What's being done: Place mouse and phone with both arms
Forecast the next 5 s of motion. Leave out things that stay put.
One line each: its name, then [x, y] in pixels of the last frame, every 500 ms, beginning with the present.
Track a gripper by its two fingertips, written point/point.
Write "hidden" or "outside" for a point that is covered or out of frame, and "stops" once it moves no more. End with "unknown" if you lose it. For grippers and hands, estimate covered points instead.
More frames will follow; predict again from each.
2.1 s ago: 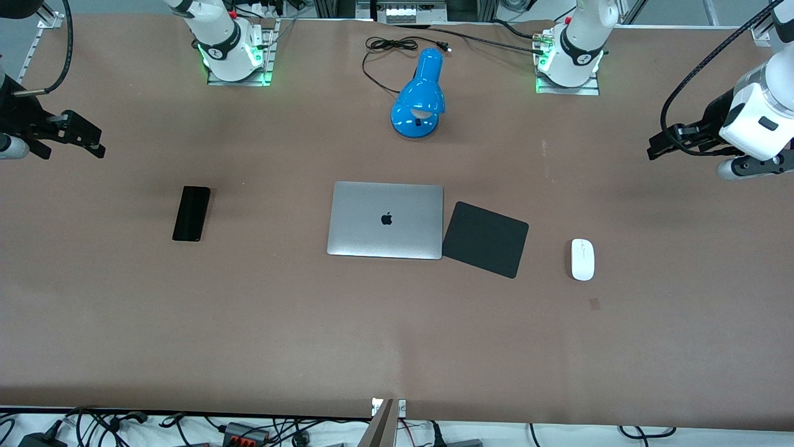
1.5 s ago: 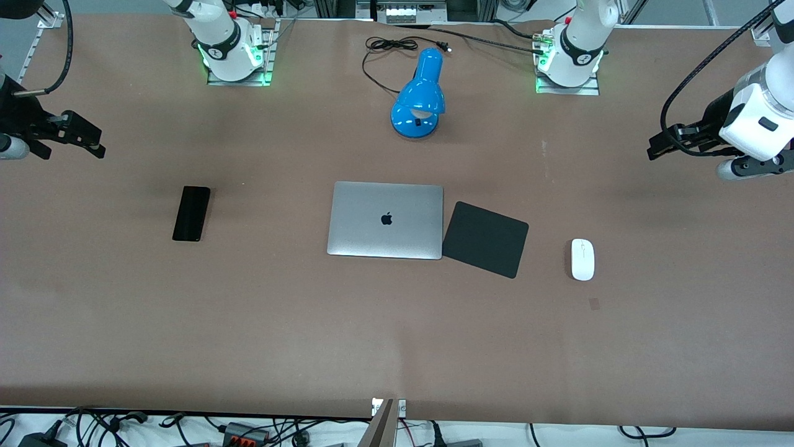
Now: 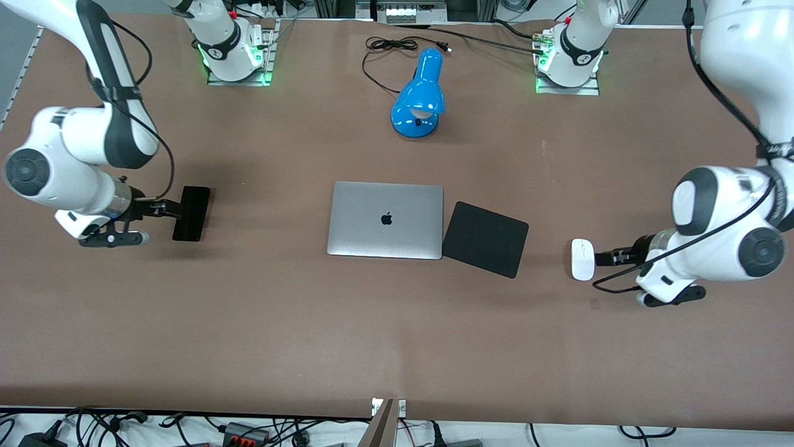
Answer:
black phone: [191, 214] [191, 214] [191, 214] [191, 214] [191, 214] [191, 214] [196, 216] [216, 219] [270, 218] [292, 220] [300, 221]
white computer mouse: [582, 260] [582, 260] [582, 260] [582, 260] [582, 260] [581, 260] [565, 255] [535, 247] [502, 236] [491, 233] [491, 233]
robot's left gripper: [596, 257]/[631, 252] [572, 264]/[605, 260] [561, 260]/[593, 257] [564, 258]/[597, 260] [564, 258]/[597, 261] [567, 258]/[591, 260] [567, 260]/[588, 262] [517, 246]/[539, 248] [489, 236]/[510, 237] [478, 233]/[502, 234] [494, 240]/[527, 239]
robot's right gripper: [142, 216]/[178, 214] [165, 211]/[197, 212] [173, 210]/[203, 212] [176, 208]/[207, 211] [175, 208]/[204, 211] [178, 208]/[203, 211] [178, 210]/[203, 212] [201, 216]/[228, 217] [260, 213]/[287, 215] [279, 215]/[304, 218] [289, 215]/[314, 217]

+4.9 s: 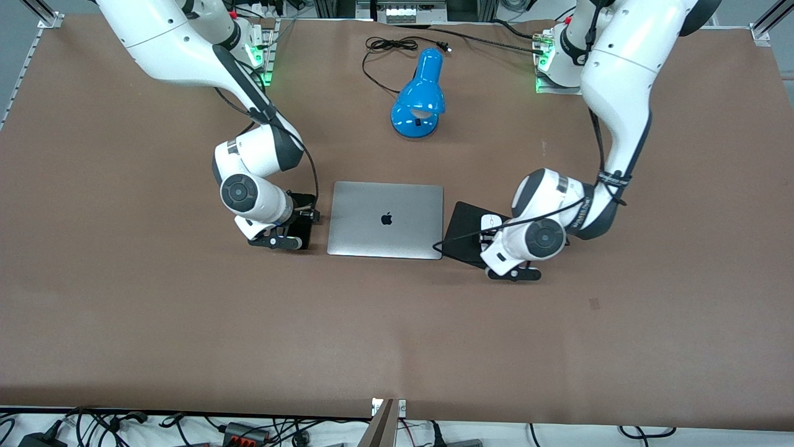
robot's left gripper: [480, 237]/[512, 238] [561, 240]/[597, 233] [613, 203]/[654, 193] [612, 187]/[658, 179] [621, 177]/[668, 168] [637, 175]/[685, 168] [637, 169]/[685, 163] [645, 173]/[692, 167] stops
robot's right gripper: [285, 216]/[310, 218] [292, 214]/[317, 216] [288, 219]/[318, 221] [257, 221]/[293, 224] [183, 226]/[225, 227] [101, 222]/[147, 224] [35, 212]/[86, 212] [40, 190]/[92, 190] [54, 161]/[103, 161] [52, 158]/[101, 158] [52, 154]/[101, 154]

